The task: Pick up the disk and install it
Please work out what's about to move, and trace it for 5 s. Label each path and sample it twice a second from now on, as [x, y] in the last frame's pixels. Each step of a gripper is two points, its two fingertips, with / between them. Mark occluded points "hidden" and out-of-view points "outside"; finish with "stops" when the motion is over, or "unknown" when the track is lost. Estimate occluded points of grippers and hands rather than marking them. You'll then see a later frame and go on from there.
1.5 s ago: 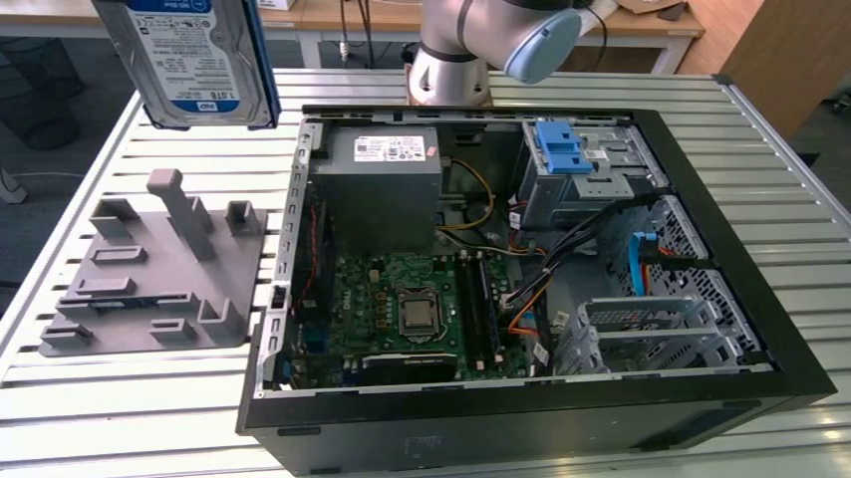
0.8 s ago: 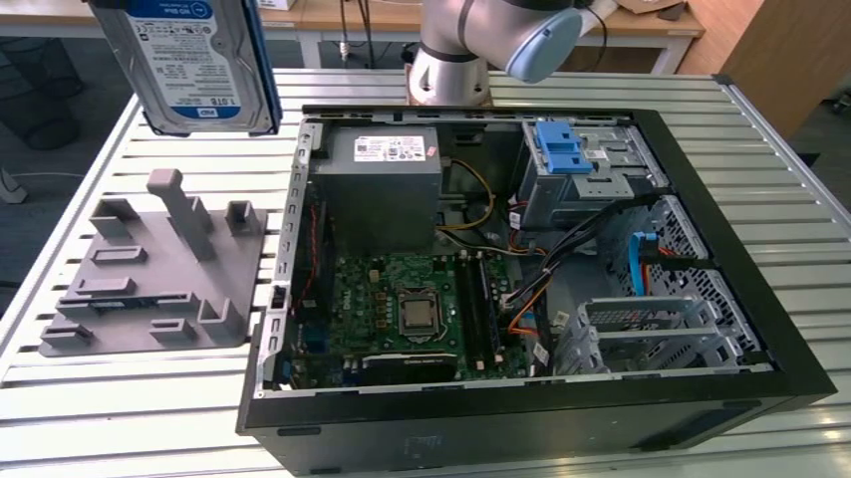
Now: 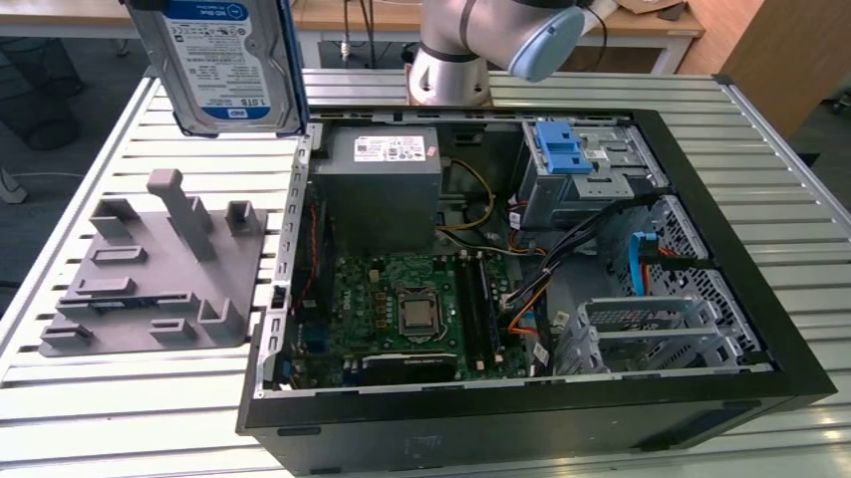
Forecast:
hard drive in blue caddy: [219, 41] [223, 41] [227, 41] [230, 41] [233, 41] [233, 41] [235, 41] [244, 42] [248, 44] [247, 46] [256, 47]
black two-finger gripper: [150, 8]/[157, 0] [154, 8]/[161, 0] [158, 9]/[165, 1] [162, 9]/[169, 1] [165, 9]/[172, 1] [166, 9]/[173, 1] [169, 9]/[175, 1] [178, 10]/[185, 2] [183, 12]/[190, 4] [182, 15]/[189, 7] [194, 15]/[200, 7]

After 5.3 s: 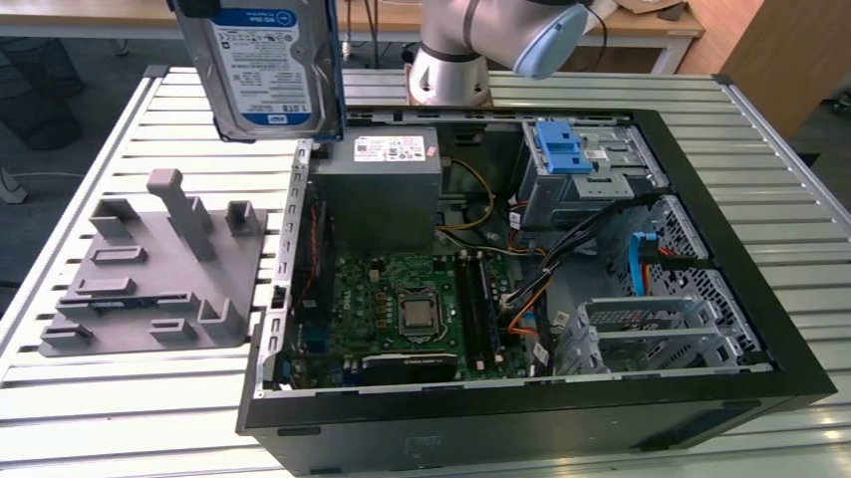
hard drive in blue caddy: [262, 48] [270, 48] [279, 48] [286, 48] [288, 48] [293, 49] [300, 50] [310, 57] [320, 64] [341, 67] [369, 68]
black two-finger gripper: [201, 16]/[206, 8] [211, 16]/[216, 8] [221, 17]/[226, 9] [229, 17]/[234, 9] [231, 17]/[236, 9] [236, 18]/[242, 10] [245, 20]/[250, 12] [255, 27]/[260, 19] [266, 34]/[270, 25] [288, 38]/[291, 29] [318, 41]/[320, 31]

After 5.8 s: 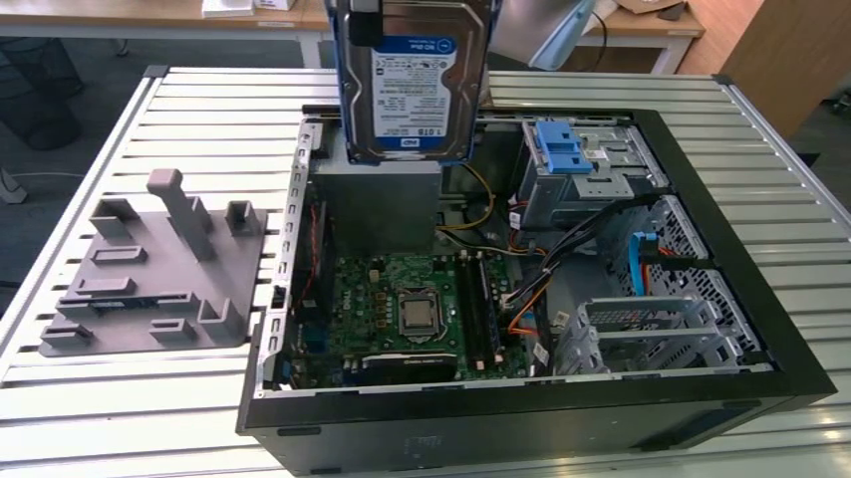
hard drive in blue caddy: [414, 69] [414, 70] [415, 71] [416, 72] [417, 78] [419, 89] [421, 92] [427, 95] [439, 96] [450, 97] [450, 100]
black two-finger gripper: [366, 44]/[367, 33] [367, 45]/[368, 34] [368, 46]/[369, 35] [369, 47]/[370, 37] [370, 53]/[371, 42] [370, 65]/[371, 53] [371, 69]/[373, 57] [378, 72]/[379, 60] [392, 73]/[393, 61] [403, 75]/[404, 63] [404, 78]/[405, 65]

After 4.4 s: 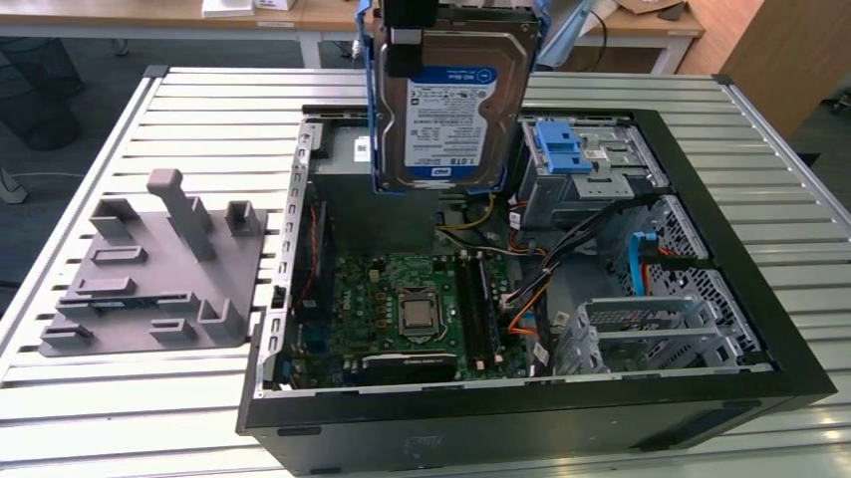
hard drive in blue caddy: [449, 97] [450, 100] [451, 102] [452, 105] [453, 106] [456, 108] [472, 114] [480, 129] [492, 143] [523, 147] [530, 161]
black two-finger gripper: [403, 74]/[404, 62] [404, 77]/[405, 65] [405, 80]/[406, 67] [406, 82]/[407, 69] [406, 83]/[408, 70] [410, 85]/[411, 72] [425, 92]/[425, 77] [433, 108]/[433, 93] [445, 124]/[444, 108] [480, 129]/[479, 112] [488, 144]/[485, 126]

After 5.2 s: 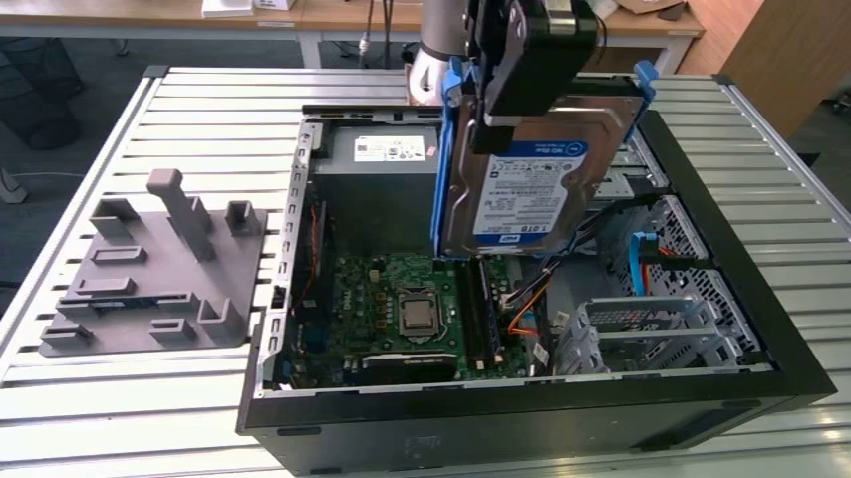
hard drive in blue caddy: [533, 166] [546, 182] [557, 189] [568, 193] [568, 193] [576, 200] [589, 212] [604, 217] [609, 218] stops
black two-finger gripper: [491, 150]/[488, 131] [503, 169]/[501, 150] [515, 178]/[512, 158] [527, 182]/[523, 162] [527, 183]/[523, 163] [535, 192]/[531, 171] [549, 206]/[545, 185] [569, 210]/[563, 189] [574, 211]/[569, 190] stops

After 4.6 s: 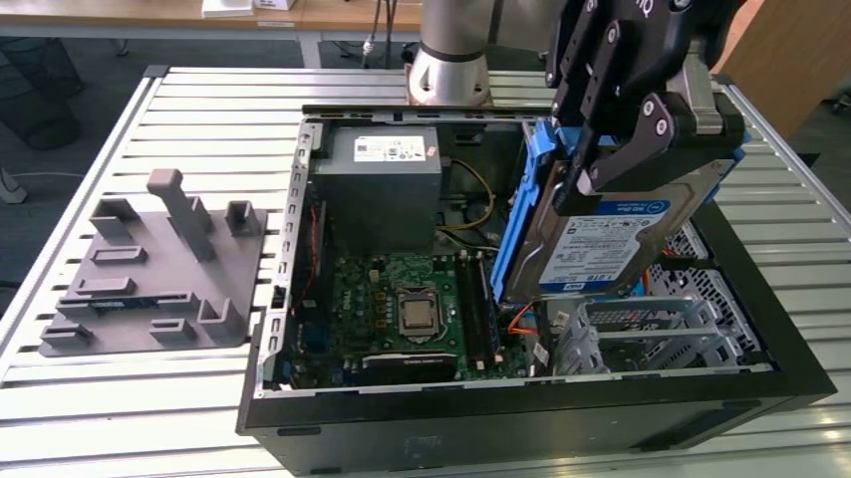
hard drive in blue caddy: [609, 218] [611, 222] [626, 226] [647, 230] [658, 231] [666, 231] [673, 232] [679, 233] [686, 233] stops
black two-finger gripper: [574, 211]/[569, 190] [576, 216]/[571, 195] [594, 222]/[588, 200] [618, 227]/[611, 205] [630, 229]/[622, 206] [639, 230]/[631, 208] [647, 231]/[639, 209] [655, 232]/[646, 210] [663, 233]/[654, 211] stops

